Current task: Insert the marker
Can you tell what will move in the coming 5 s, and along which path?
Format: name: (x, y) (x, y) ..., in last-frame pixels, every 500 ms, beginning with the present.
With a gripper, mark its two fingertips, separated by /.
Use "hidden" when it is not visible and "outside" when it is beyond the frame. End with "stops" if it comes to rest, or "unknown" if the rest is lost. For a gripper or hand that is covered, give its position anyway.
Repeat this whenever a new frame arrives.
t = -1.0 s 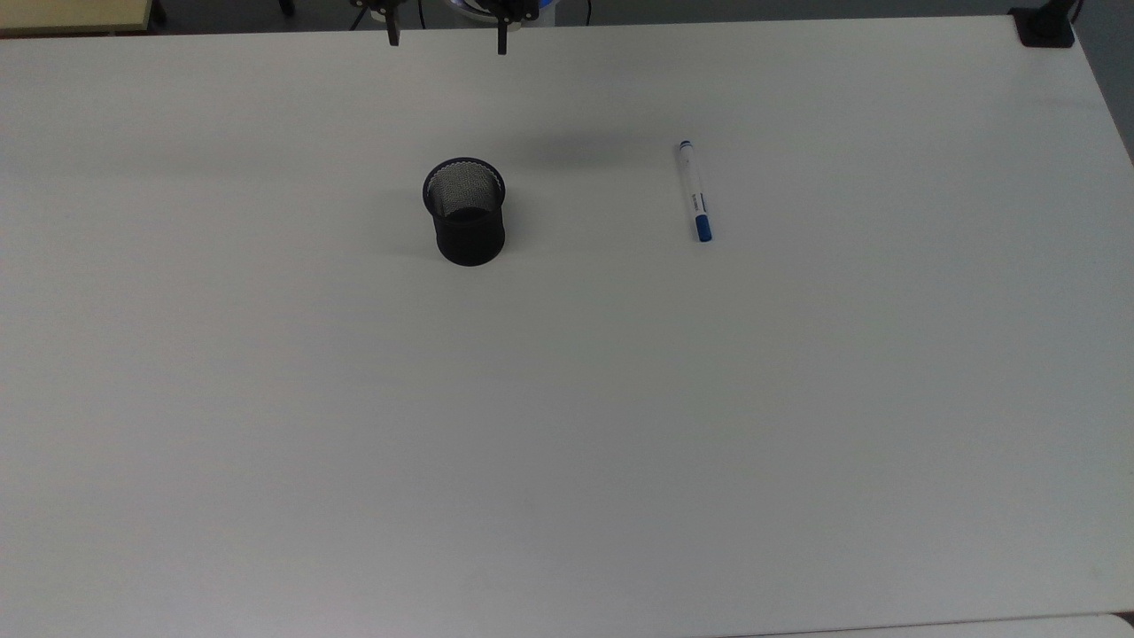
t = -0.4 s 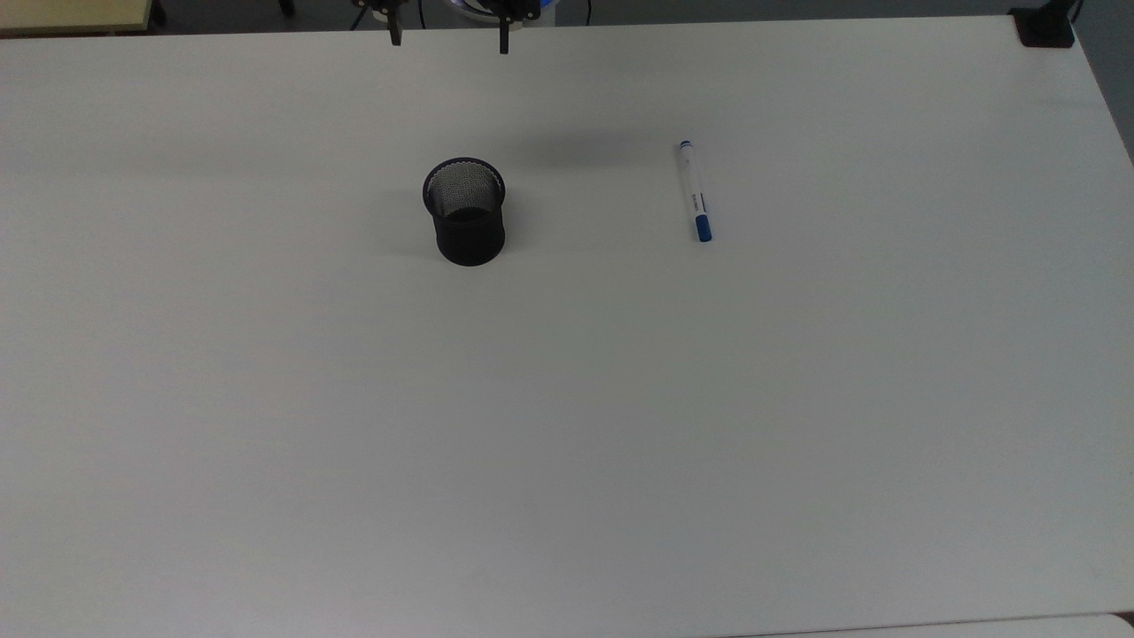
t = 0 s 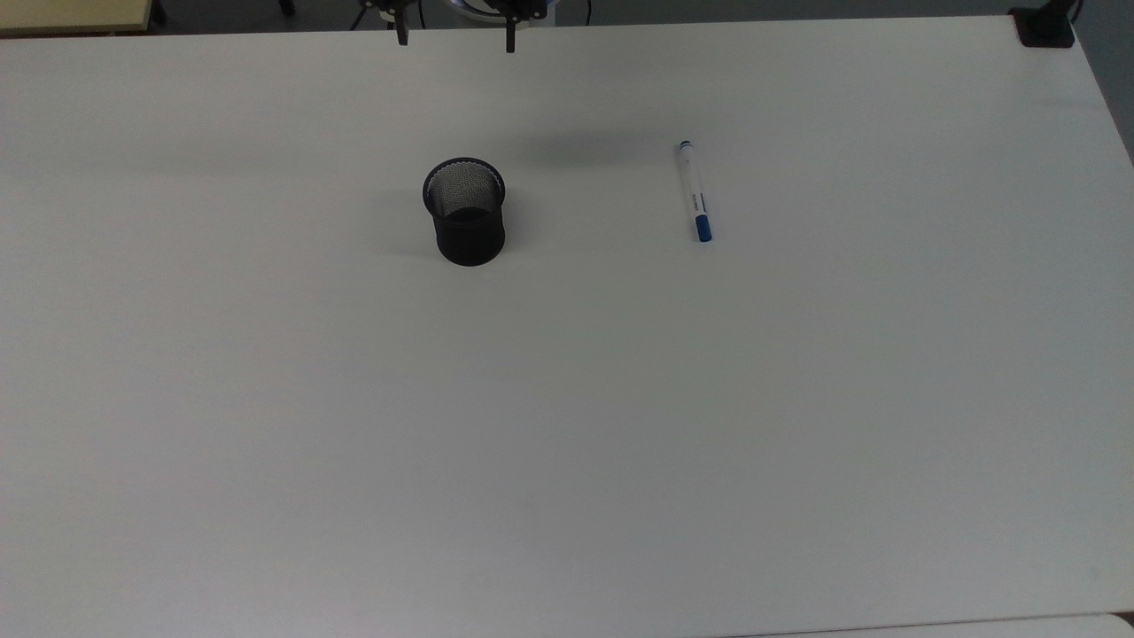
white marker with blue cap: (695, 191) (695, 191) (695, 191) (695, 191) (693, 192) (676, 194) (630, 197) (510, 182) (458, 190) (458, 204) (466, 214)
gripper: (409, 35)/(506, 45) (493, 58)/(585, 57) (625, 115)/(704, 105) (676, 183)/(744, 179) (676, 237)/(722, 236) (693, 242)/(706, 242) (633, 239)/(649, 240) (465, 192)/(482, 195) (446, 222)/(461, 224) (443, 229)/(462, 232) (407, 207)/(489, 223)

